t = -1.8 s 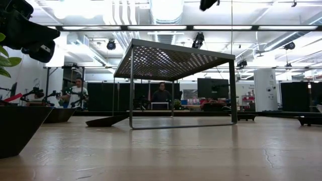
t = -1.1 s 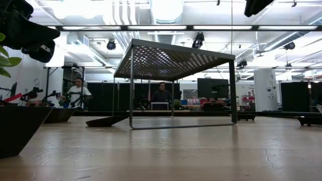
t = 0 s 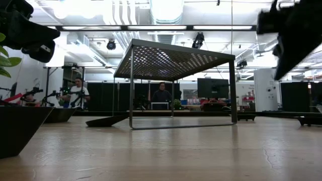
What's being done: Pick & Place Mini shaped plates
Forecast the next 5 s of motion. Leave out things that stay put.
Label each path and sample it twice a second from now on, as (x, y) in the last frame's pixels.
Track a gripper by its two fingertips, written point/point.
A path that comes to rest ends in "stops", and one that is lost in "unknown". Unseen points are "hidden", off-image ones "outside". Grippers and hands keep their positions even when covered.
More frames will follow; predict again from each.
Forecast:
black mini footed plate: (312, 121) (312, 121) (312, 121) (312, 121) (312, 121) (313, 121) (303, 111) (285, 94) (268, 77) (251, 60) (224, 40)
robot's right gripper: (277, 80)/(276, 81) (306, 111)/(303, 109) (308, 113)/(305, 111) (311, 117)/(309, 115) (319, 124)/(316, 121) (316, 123)/(314, 121) (311, 119)/(311, 119) (291, 91)/(291, 91) (273, 72)/(273, 72) (254, 56)/(254, 56) (229, 34)/(229, 34)

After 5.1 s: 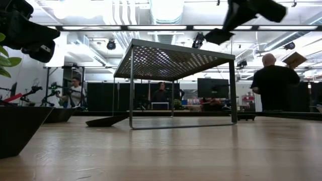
black mini footed plate: (219, 36) (187, 33) (183, 48) (179, 61) (176, 67) stops
robot's right gripper: (223, 33)/(223, 33) (192, 30)/(192, 30) (186, 39)/(186, 39) (180, 57)/(180, 57) (177, 61)/(177, 61) (176, 61)/(176, 61) (179, 64)/(177, 62) (182, 59)/(180, 56) (202, 42)/(200, 40) (231, 35)/(230, 36) (244, 70)/(242, 69)

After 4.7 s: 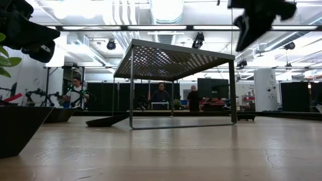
black mini footed plate: (245, 117) (245, 117) (245, 117) (245, 117) (245, 117) (245, 117) (244, 117) (243, 115) (236, 99) (221, 70) (201, 48)
robot's right gripper: (240, 51)/(238, 51) (244, 79)/(243, 78) (246, 95)/(243, 92) (250, 105)/(246, 100) (247, 108)/(244, 103) (249, 115)/(246, 110) (249, 119)/(246, 114) (246, 116)/(246, 116) (242, 99)/(242, 99) (228, 70)/(228, 70) (207, 46)/(207, 46)

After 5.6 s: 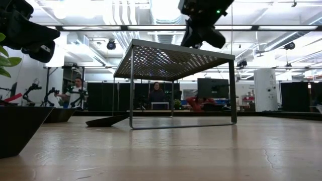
black mini footed plate: (180, 52) (178, 59) (177, 63) (176, 65) stops
robot's right gripper: (182, 49)/(182, 49) (181, 58)/(181, 58) (180, 58)/(180, 58) (179, 59)/(179, 59) (180, 62)/(180, 61) (183, 57)/(182, 55) (202, 45)/(201, 44) (255, 48)/(254, 49) (321, 80)/(320, 81) outside outside

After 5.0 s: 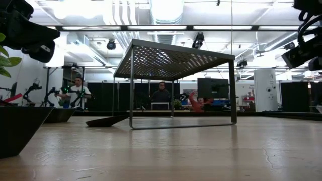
black mini footed plate: hidden hidden hidden hidden (320, 115) (302, 85) (265, 49) (228, 22) (199, 25) (182, 40) (177, 53)
robot's right gripper: outside outside outside outside outside (305, 73)/(305, 73) (273, 44)/(273, 44) (231, 18)/(231, 18) (205, 25)/(205, 24) (187, 38)/(187, 38) (180, 51)/(180, 51)

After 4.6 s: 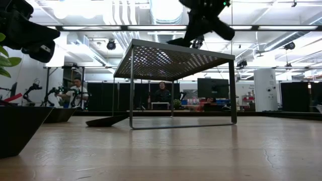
black mini footed plate: (179, 44) (176, 55) (174, 64) stops
robot's right gripper: (185, 42)/(185, 42) (179, 54)/(179, 54) (178, 62)/(178, 62) (179, 63)/(178, 62) (182, 59)/(179, 56) (194, 48)/(192, 46) (236, 37)/(234, 36) (314, 24)/(305, 30) outside outside outside

